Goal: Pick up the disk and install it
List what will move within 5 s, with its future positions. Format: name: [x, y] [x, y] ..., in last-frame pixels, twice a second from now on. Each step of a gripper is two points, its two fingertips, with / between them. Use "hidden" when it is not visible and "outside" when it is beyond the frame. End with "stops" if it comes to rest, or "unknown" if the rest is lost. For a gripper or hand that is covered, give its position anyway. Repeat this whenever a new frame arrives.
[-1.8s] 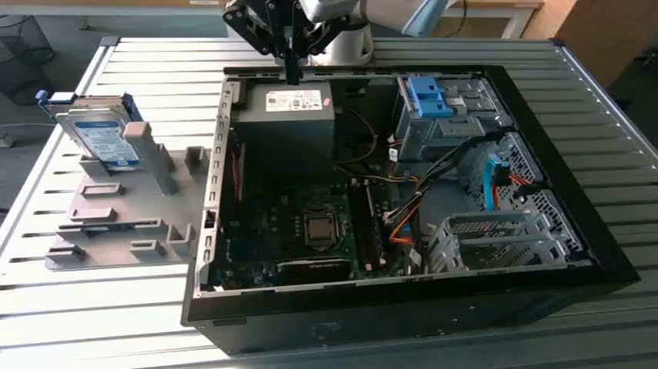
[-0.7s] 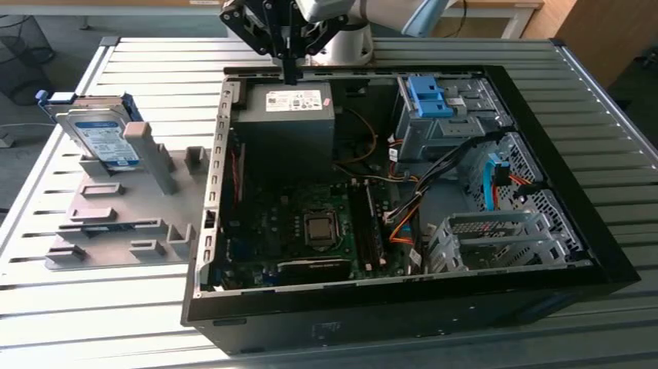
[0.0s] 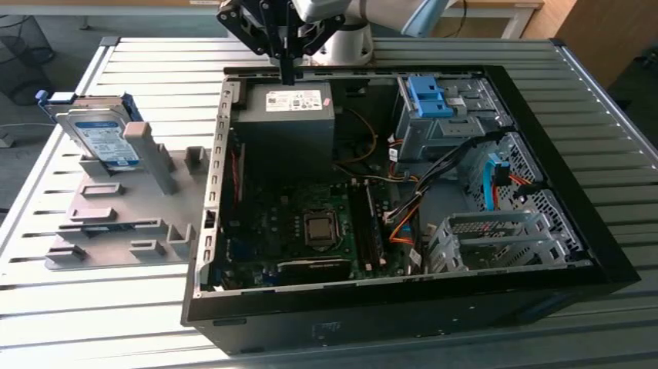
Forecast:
gripper: [289, 83]/[289, 83] [287, 83]/[287, 83] [285, 83]/[285, 83] [284, 83]/[283, 83] [282, 83]/[282, 83] [281, 83]/[281, 83] [280, 83]/[279, 83] [278, 84]/[278, 84] stops

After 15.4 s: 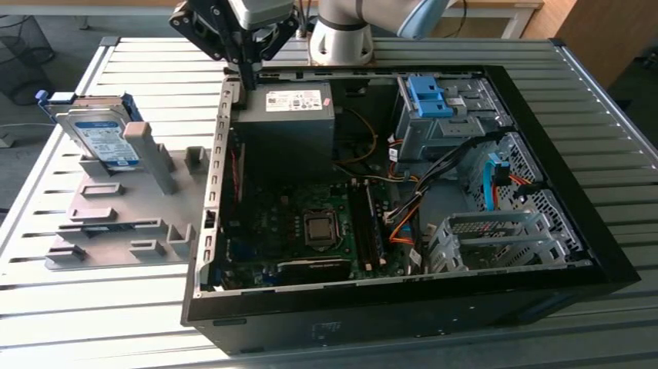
gripper: [252, 87]/[252, 87] [251, 88]/[251, 88] [251, 88]/[250, 88] [250, 88]/[249, 88] [249, 89]/[249, 89] [248, 89]/[248, 89] [248, 89]/[247, 89] [246, 90]/[246, 90] [241, 90]/[241, 90] [236, 91]/[236, 91] [231, 91]/[230, 91]

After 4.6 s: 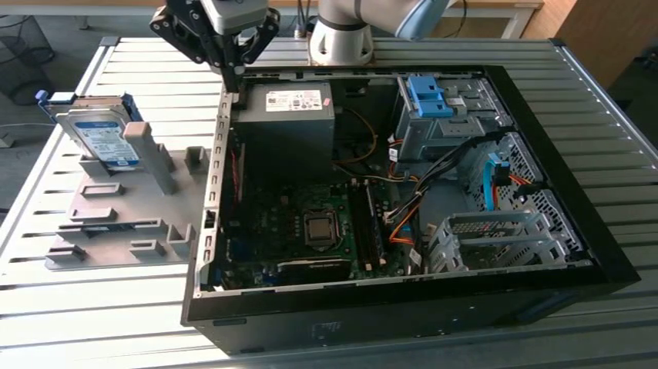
gripper: [235, 91]/[235, 91] [229, 91]/[229, 91] [226, 88]/[225, 88] [223, 88]/[223, 88] [218, 88]/[217, 88] [212, 88]/[211, 88] [206, 89]/[205, 89] [201, 89]/[200, 89] [196, 90]/[196, 89] [193, 90]/[192, 90] [188, 90]/[188, 90]

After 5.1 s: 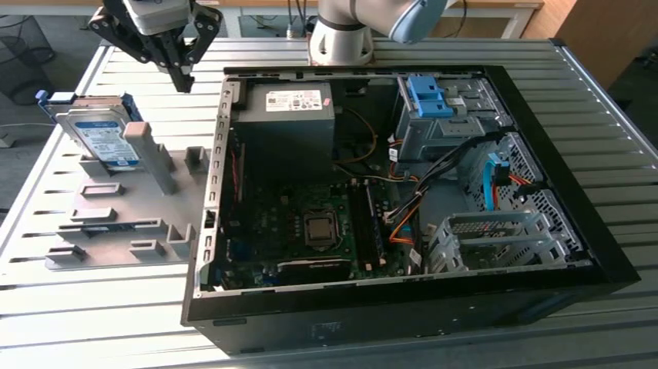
gripper: [188, 90]/[187, 90] [184, 91]/[183, 91] [180, 91]/[180, 91] [178, 91]/[177, 91] [178, 91]/[177, 91] [178, 91]/[177, 91] [174, 91]/[173, 91] [169, 91]/[168, 91] [168, 91]/[167, 91] [162, 91]/[162, 91] [145, 89]/[145, 89]

